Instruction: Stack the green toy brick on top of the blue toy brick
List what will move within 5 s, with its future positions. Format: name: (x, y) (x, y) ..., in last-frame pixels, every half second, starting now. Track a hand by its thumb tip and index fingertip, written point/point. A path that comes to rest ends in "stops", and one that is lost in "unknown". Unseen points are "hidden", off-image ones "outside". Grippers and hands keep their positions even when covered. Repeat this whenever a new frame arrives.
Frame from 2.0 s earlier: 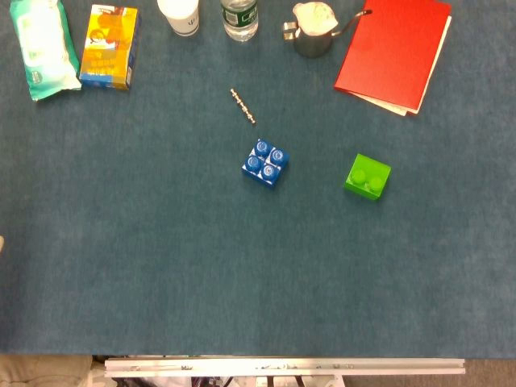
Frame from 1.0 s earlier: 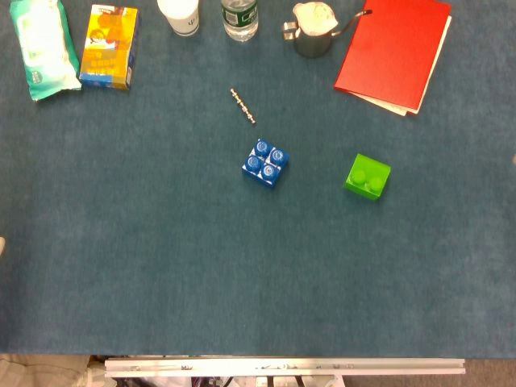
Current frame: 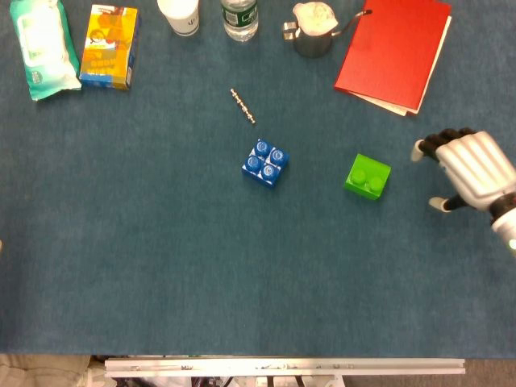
green toy brick: (368, 177) (368, 177) (368, 177) (357, 185) (351, 191) (347, 188) (337, 181) (313, 175) (288, 166) (288, 146) (292, 129)
right robot hand: (431, 202)/(414, 158) (405, 207)/(379, 153) (385, 207)/(353, 149) (364, 214)/(324, 160) (362, 213)/(322, 164) (355, 209)/(321, 169) (347, 201)/(311, 167) (328, 191)/(286, 164) (303, 180)/(259, 156) (302, 161)/(258, 136) (306, 144)/(264, 118)

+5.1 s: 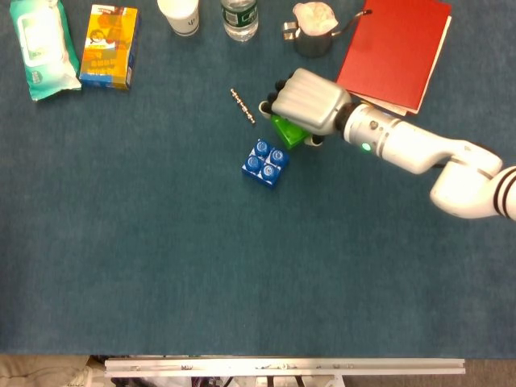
green toy brick: (293, 126) (286, 127) (291, 143) (290, 159) (275, 168) (265, 170) (263, 169) (261, 171) (262, 172) stops
blue toy brick: (265, 163) (265, 164) (265, 170) (263, 173) stops
right robot hand: (306, 141)/(265, 114) (298, 143)/(257, 116) (304, 159)/(263, 132) (304, 174)/(262, 147) (290, 182)/(245, 157) (280, 185)/(236, 161) (278, 183)/(234, 159) (276, 185)/(231, 161) (276, 186)/(232, 163) stops

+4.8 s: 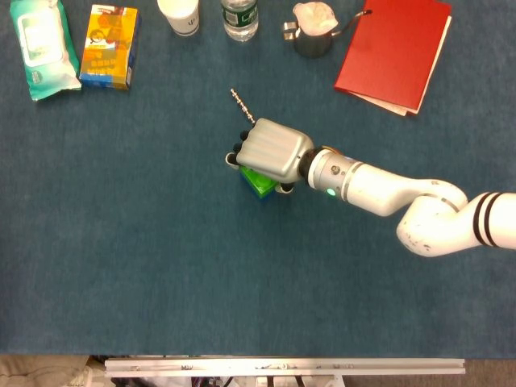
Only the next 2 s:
right robot hand: (277, 189)/(233, 165) (277, 189)/(234, 167) (280, 190)/(235, 168) (300, 168)/(241, 127) (400, 147)/(362, 99)

